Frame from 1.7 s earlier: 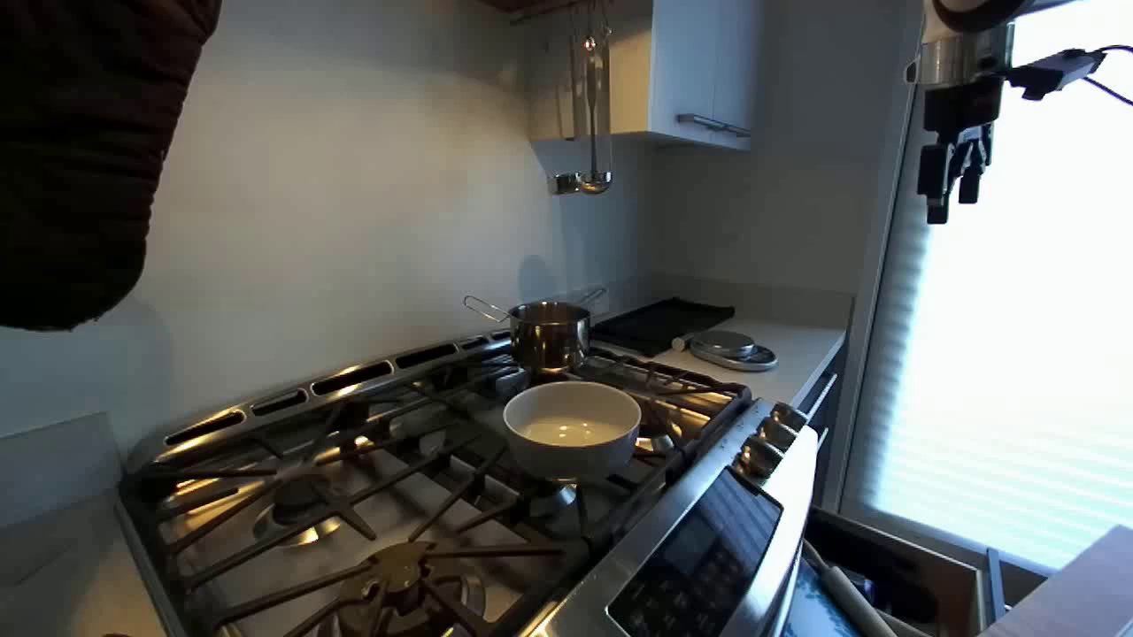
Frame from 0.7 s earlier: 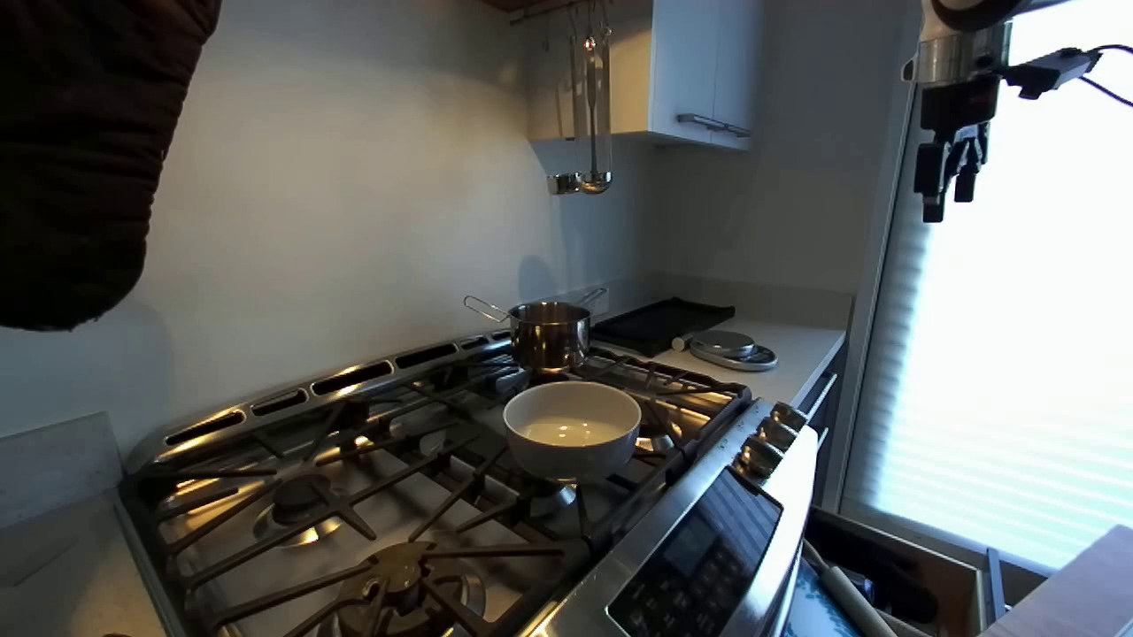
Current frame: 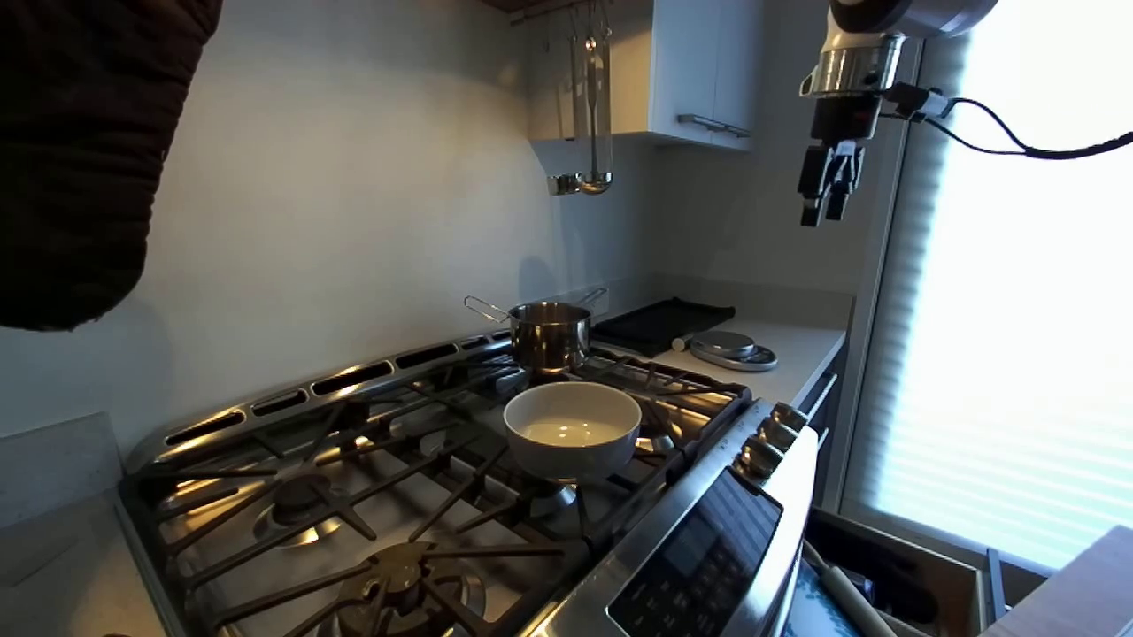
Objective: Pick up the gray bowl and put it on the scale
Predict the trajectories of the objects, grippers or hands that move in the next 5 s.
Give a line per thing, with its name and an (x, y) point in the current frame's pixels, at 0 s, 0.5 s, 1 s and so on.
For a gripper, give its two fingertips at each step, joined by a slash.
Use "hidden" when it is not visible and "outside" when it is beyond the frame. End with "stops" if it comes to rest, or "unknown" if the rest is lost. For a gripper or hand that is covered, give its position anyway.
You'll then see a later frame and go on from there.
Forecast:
gripper: (834, 219)/(812, 226) (787, 227)/(768, 235) (779, 228)/(761, 236) (751, 222)/(735, 232) (688, 246)/(674, 257) (626, 296)/(609, 313) (607, 347)/(594, 369) (604, 345)/(592, 366) (599, 350)/(597, 375) (594, 372)/(595, 398) (592, 386)/(593, 411)

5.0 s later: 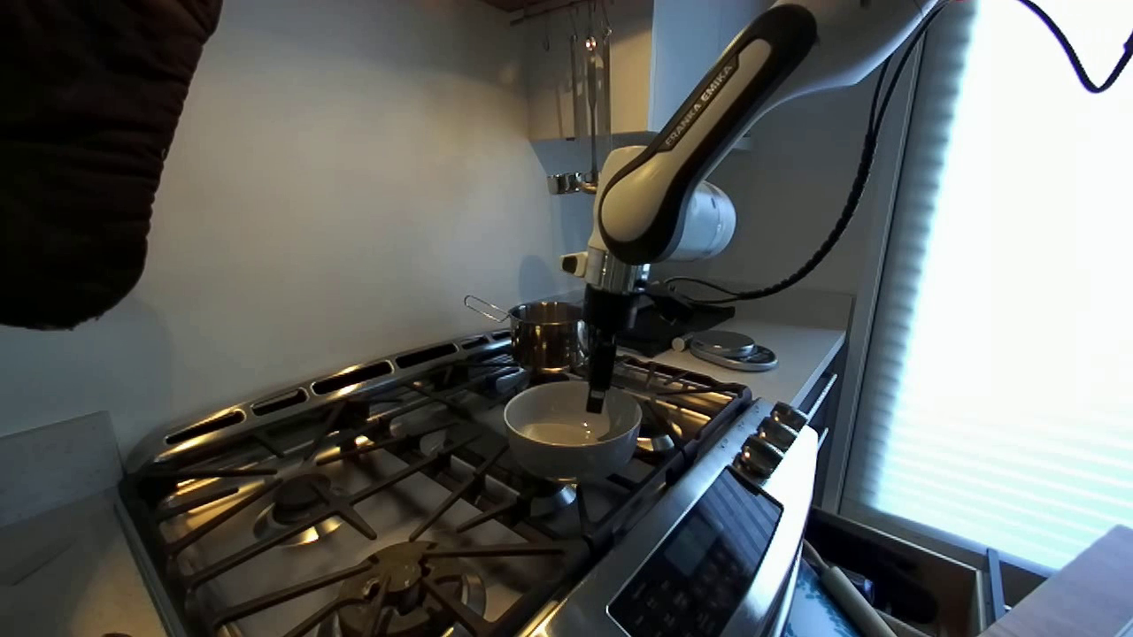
gray bowl: (572, 432) (572, 432) (581, 436) (583, 436) (582, 409) (639, 367) (721, 344) (755, 333) (751, 330) (742, 320) (732, 310)
gripper: (592, 386)/(593, 411) (590, 399)/(590, 418) (589, 411)/(589, 416) (588, 413)/(588, 415) (587, 397)/(586, 398) (652, 368)/(650, 368) (767, 347)/(764, 347) (791, 336)/(788, 336) (790, 337)/(788, 337) (769, 320)/(766, 320) (766, 312)/(763, 311)

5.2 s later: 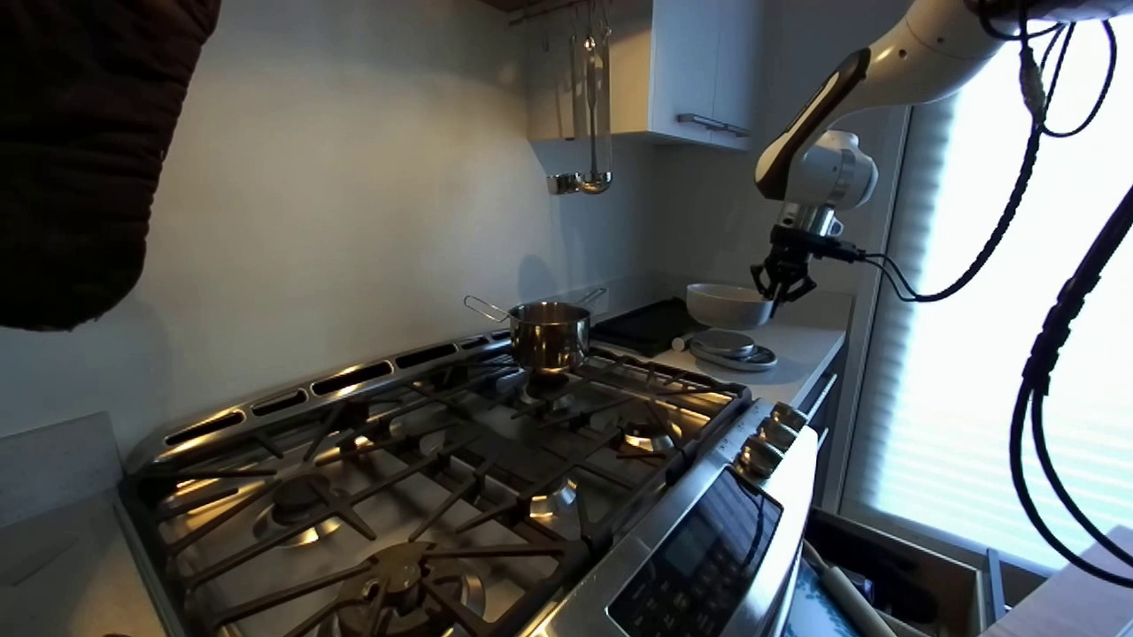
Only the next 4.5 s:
gripper: (771, 318)/(768, 317) (774, 323)/(771, 322) (764, 328)/(761, 327) (760, 331)/(757, 330) (759, 334)/(756, 334) (761, 333)/(755, 331) (772, 326)/(745, 316) (773, 307)/(734, 297) (785, 298)/(744, 294) (790, 281)/(750, 283)

